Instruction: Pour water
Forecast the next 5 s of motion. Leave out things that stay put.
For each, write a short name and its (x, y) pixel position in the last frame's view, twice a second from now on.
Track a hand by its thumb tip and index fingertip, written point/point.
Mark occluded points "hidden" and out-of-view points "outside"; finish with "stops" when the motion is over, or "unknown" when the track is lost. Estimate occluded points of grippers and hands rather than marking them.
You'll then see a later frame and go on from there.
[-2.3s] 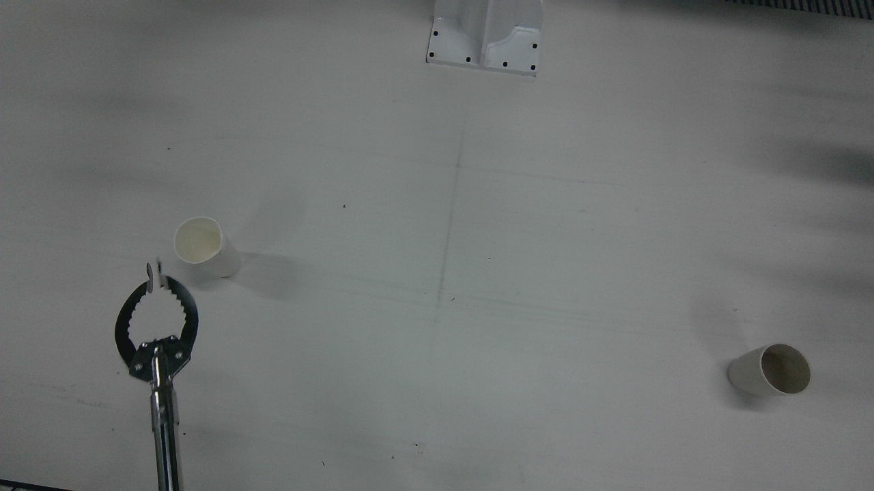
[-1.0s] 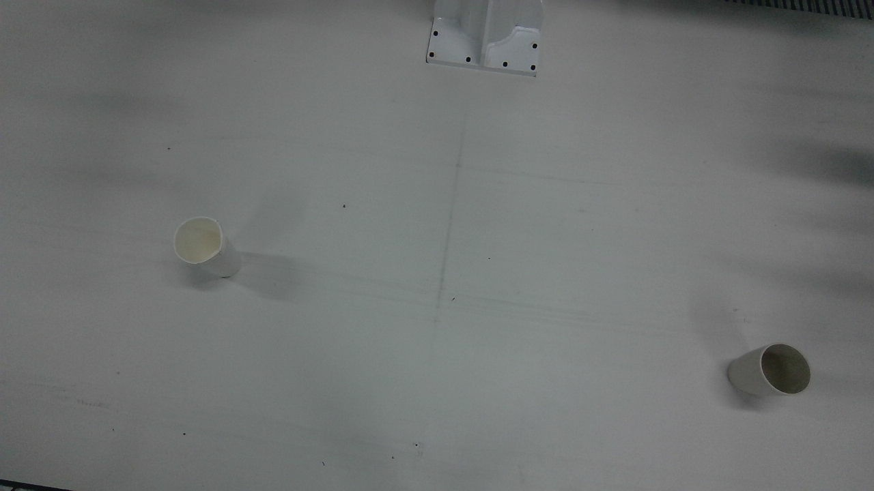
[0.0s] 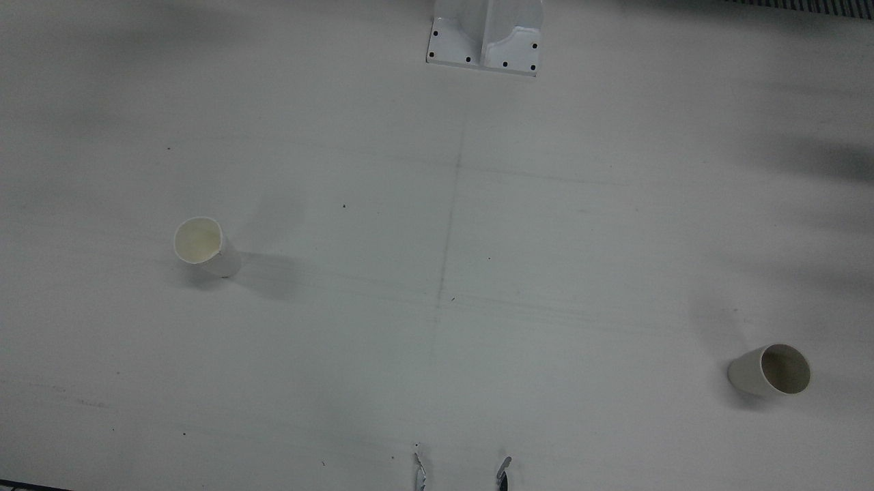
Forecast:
right robot hand: outside outside outside outside outside (833, 301)/(873, 430) (811, 309)/(865, 438) (799, 316)/(850, 442) (789, 317)/(836, 441) (780, 316)/(823, 437) (772, 316)/(811, 433)

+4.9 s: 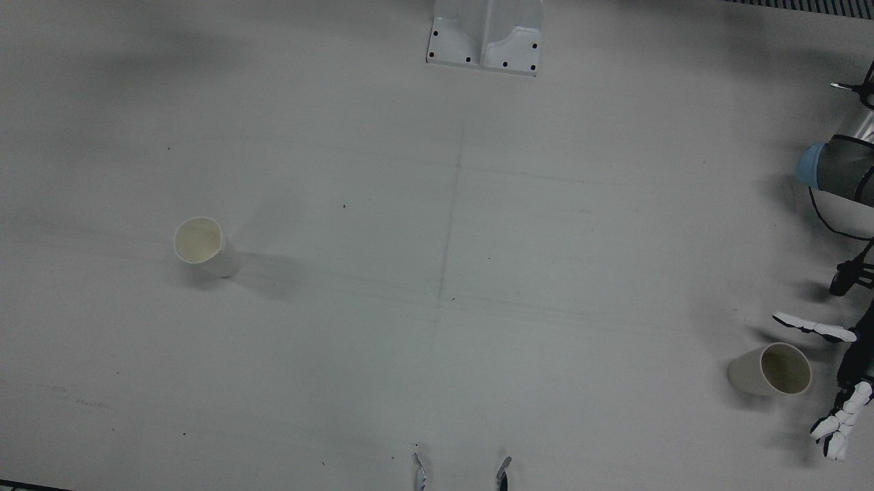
beige paper cup: (770, 370) (770, 370) (770, 370) (770, 370) (770, 370) (774, 371) (779, 374) (784, 377) (795, 381) (809, 384) (823, 374)
right robot hand: (773, 315)/(813, 434) (768, 318)/(803, 431) (764, 320)/(793, 429) (757, 321)/(780, 425) (746, 319)/(761, 417) (744, 327)/(756, 412) (747, 340)/(758, 407) (750, 353)/(760, 402) (761, 360)/(772, 405) (775, 363)/(788, 408) (791, 354)/(805, 399)

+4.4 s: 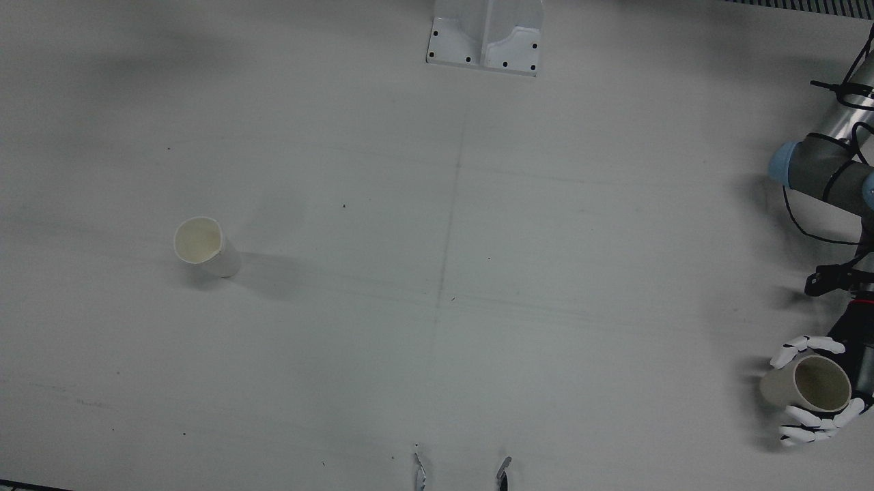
beige paper cup: (807, 385) (821, 375) (835, 365) (848, 356) (856, 351) (859, 349) (859, 348) (861, 348) (864, 346) (870, 342) (873, 340)
left robot hand: outside outside outside (86, 198)/(5, 263) (152, 186)/(25, 250) (174, 190)/(41, 260) (176, 201)/(56, 280) (186, 208)/(68, 286) (199, 213)/(85, 291) (214, 216)/(106, 295) (226, 218)/(121, 298)
right robot hand: (773, 364)/(787, 409) (789, 355)/(804, 400) (805, 345)/(821, 390) (819, 337)/(836, 382) (827, 332)/(845, 376) (830, 329)/(848, 373) (829, 329)/(848, 371) (832, 329)/(851, 371) (836, 327)/(855, 369) (841, 324)/(860, 366) (845, 322)/(865, 363)

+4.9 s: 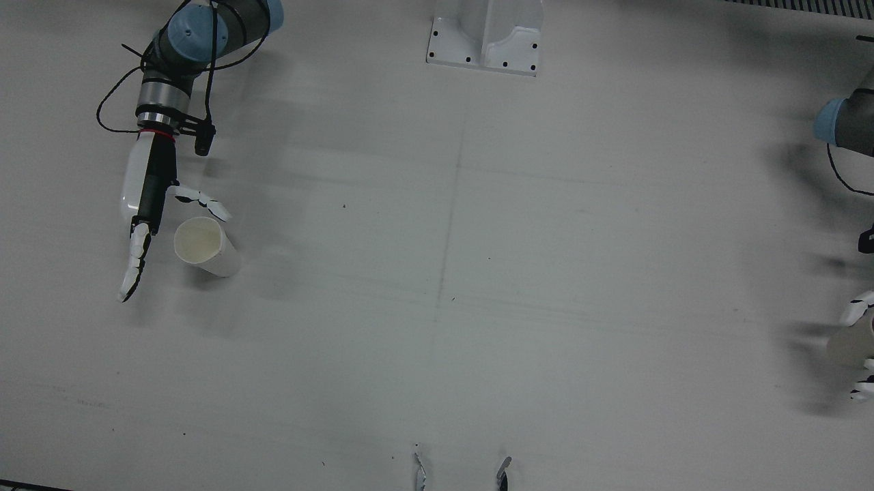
left robot hand: (227, 218)/(123, 299) (222, 216)/(113, 293) (217, 214)/(104, 288) (212, 212)/(95, 282) (221, 217)/(104, 286) (231, 222)/(113, 289) (235, 215)/(118, 281) (237, 211)/(122, 276) (235, 213)/(122, 278) (232, 215)/(122, 279) (227, 218)/(112, 282)
right robot hand: (845, 322)/(864, 363) (845, 322)/(865, 362) (845, 322)/(865, 361) (845, 322)/(866, 360) (849, 319)/(870, 358) (852, 316)/(873, 356) (858, 313)/(873, 355) stops

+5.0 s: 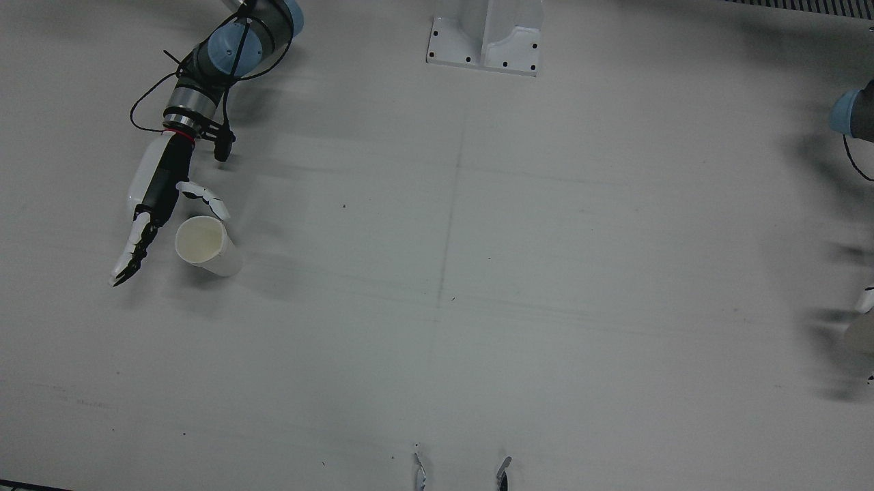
white paper cup: (208, 245) (209, 247) (210, 249) (211, 250) (213, 250) (214, 250) (217, 246) (208, 239) (198, 230) (184, 221) (163, 209)
beige paper cup: (873, 334) (873, 335) (873, 335) (873, 336) (873, 335) (873, 334) (873, 334) (873, 329) (871, 323) (850, 318) (791, 315)
left robot hand: (227, 218)/(112, 282) (230, 225)/(116, 288) (233, 231)/(120, 293) (240, 237)/(126, 299) (247, 240)/(133, 302) (253, 241)/(139, 304) (256, 240)/(208, 276) (249, 236)/(208, 265) (241, 232)/(195, 256) (229, 226)/(180, 247) (211, 216)/(159, 236)
right robot hand: (860, 310)/(873, 355) (859, 310)/(873, 355) (857, 311)/(873, 355) (856, 311)/(873, 355) (857, 311)/(873, 355) (858, 311)/(873, 355) (858, 311)/(873, 355) (853, 307)/(869, 349) (847, 302)/(864, 342) (823, 297)/(837, 335) (763, 292)/(768, 330)

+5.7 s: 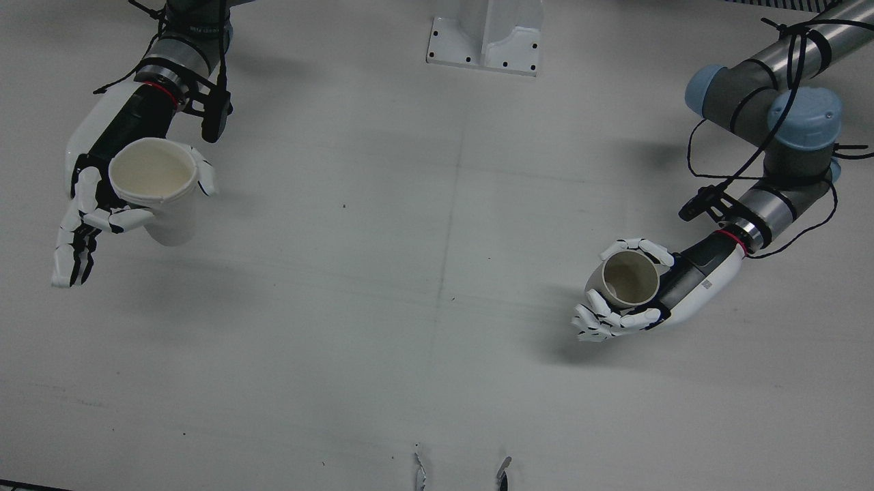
white paper cup: (158, 188) (207, 160) (256, 132) (294, 112) (301, 113) (307, 115) (289, 108) (186, 105) (103, 103) (84, 104) (65, 106)
beige paper cup: (623, 281) (556, 239) (490, 197) (441, 166) (440, 166) (440, 166) (456, 177) (624, 263) (763, 333) (812, 355) (861, 377)
left robot hand: (210, 192)/(152, 215) (252, 159)/(206, 187) (294, 126)/(261, 158) (326, 100)/(305, 138) (327, 98)/(319, 145) (329, 95)/(333, 153) (312, 91)/(312, 148) (226, 100)/(195, 140) (157, 108)/(102, 134) (139, 111)/(82, 135) (121, 114)/(62, 136)
right robot hand: (604, 256)/(591, 292) (548, 213)/(525, 249) (492, 169)/(460, 206) (450, 136)/(411, 174) (450, 136)/(410, 174) (449, 136)/(408, 173) (464, 146)/(425, 184) (611, 235)/(592, 277) (735, 309)/(734, 352) (790, 332)/(796, 376) (846, 355)/(858, 399)

